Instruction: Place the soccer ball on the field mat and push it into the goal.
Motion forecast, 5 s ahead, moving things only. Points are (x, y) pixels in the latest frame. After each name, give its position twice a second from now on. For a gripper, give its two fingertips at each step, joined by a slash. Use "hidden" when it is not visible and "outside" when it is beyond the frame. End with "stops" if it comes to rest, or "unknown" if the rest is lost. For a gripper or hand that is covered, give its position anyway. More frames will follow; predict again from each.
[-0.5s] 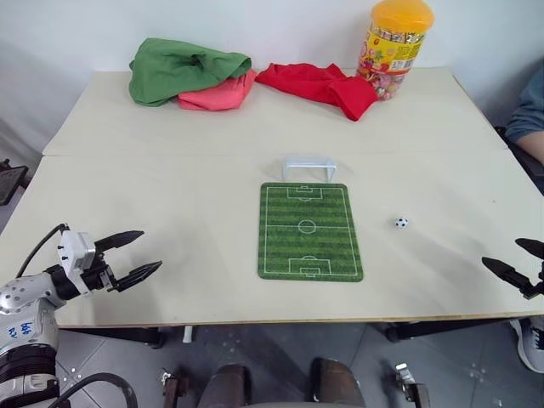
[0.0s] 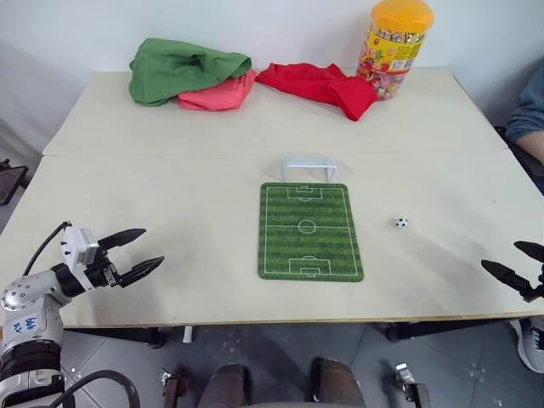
small black and white soccer ball: (401, 223) (401, 222) (401, 221) (401, 219) (367, 233) (333, 247) (307, 260) (308, 263) stops
left gripper: (146, 229)/(165, 257) (168, 228)/(183, 260) (191, 226)/(201, 263) (208, 224)/(216, 265) (216, 231)/(222, 272) (225, 237)/(229, 279) (231, 243)/(234, 286) (231, 243)/(234, 286) (229, 242)/(232, 284) (226, 242)/(228, 284) (222, 242)/(224, 283)
right gripper: (513, 243)/(481, 261) (472, 232)/(448, 248) (431, 221)/(414, 235) (396, 213)/(389, 224) (360, 228)/(357, 239) (324, 242)/(324, 255) (298, 255)/(300, 269) (300, 258)/(301, 272) (301, 259)/(302, 278) (304, 264)/(305, 277) (308, 269)/(307, 276)

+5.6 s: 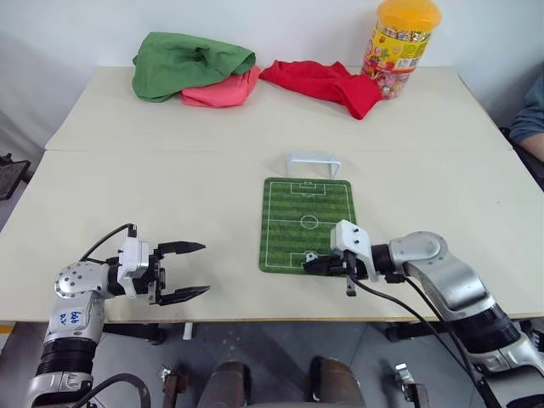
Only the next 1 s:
small black and white soccer ball: (311, 257) (314, 167) (319, 167)
left gripper: (206, 247)/(210, 287) (205, 229)/(211, 269) (181, 203)/(198, 236)
right gripper: (303, 264)/(304, 269) (322, 178)/(322, 182) (381, 218)/(380, 224)

